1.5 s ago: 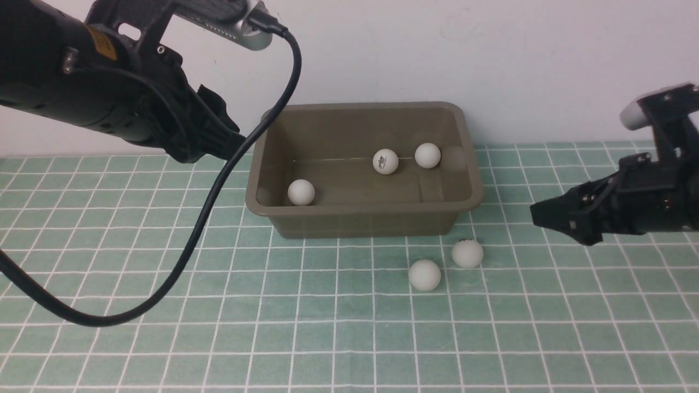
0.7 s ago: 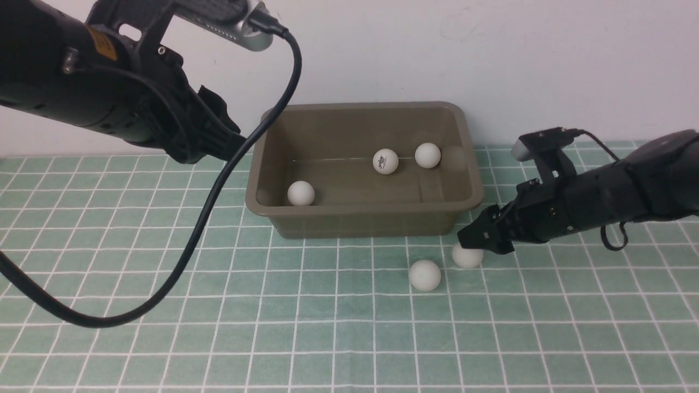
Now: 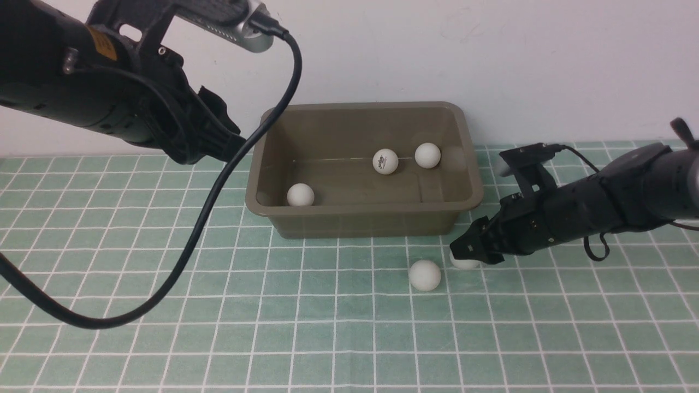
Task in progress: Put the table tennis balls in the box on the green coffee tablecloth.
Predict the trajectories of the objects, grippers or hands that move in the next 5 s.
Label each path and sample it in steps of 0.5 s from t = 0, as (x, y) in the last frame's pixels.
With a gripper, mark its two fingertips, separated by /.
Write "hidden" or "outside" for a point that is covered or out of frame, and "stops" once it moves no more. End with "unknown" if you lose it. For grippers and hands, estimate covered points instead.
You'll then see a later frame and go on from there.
white table tennis ball: (466, 254) (469, 200) (471, 146) (428, 193) hidden hidden (374, 212) (375, 212) (380, 212) (385, 212) (386, 212)
white table tennis ball: (425, 275) (425, 275) (425, 275) (425, 275) (425, 275) (425, 275) (425, 275) (425, 275) hidden hidden (410, 263)
robot's right gripper: (456, 248)/(473, 240) (542, 189)/(561, 183) (447, 146)/(463, 140) (427, 151)/(452, 139) (541, 80)/(575, 62) (457, 246)/(489, 228) (424, 278)/(458, 270) (399, 268)/(432, 260) (405, 275)/(435, 266) (403, 282)/(426, 274) (398, 266)/(421, 252)

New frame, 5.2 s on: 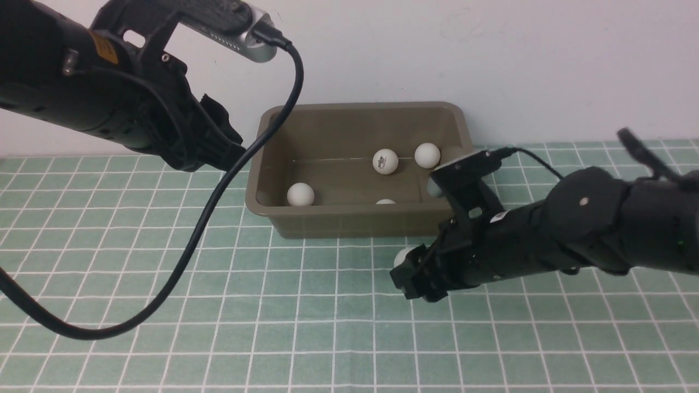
white table tennis ball: (386, 212) (386, 212) (369, 213) (342, 214) (320, 215) (322, 215) stops
white table tennis ball: (410, 263) (412, 176) hidden hidden hidden hidden hidden hidden hidden hidden hidden
robot's left gripper: (210, 131)/(235, 146) (210, 131)/(235, 146) (210, 131)/(236, 146) (212, 131)/(237, 146) (213, 131)/(238, 146) (218, 126)/(243, 140) (225, 126)/(250, 140) (230, 132)/(254, 146) (240, 134)/(264, 149) (267, 132)/(290, 148) (267, 132)/(290, 148)
robot's right gripper: (403, 233)/(427, 218) (399, 159)/(423, 143) (404, 157)/(426, 144) (435, 70)/(471, 51) outside outside outside outside outside outside outside

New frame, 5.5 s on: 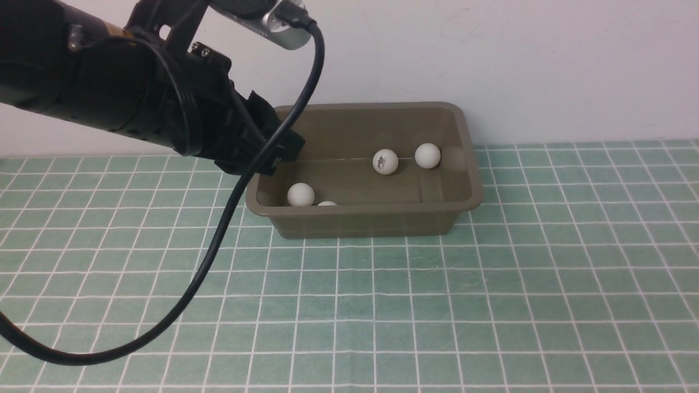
robot's left gripper: (278, 133)/(301, 148) (279, 133)/(302, 148) (279, 132)/(301, 149) (279, 141)/(301, 158) (325, 118)/(347, 131) (338, 107)/(361, 119) (120, 200)/(147, 211) (14, 306)/(53, 313) (6, 318)/(46, 324) outside/(16, 382) outside

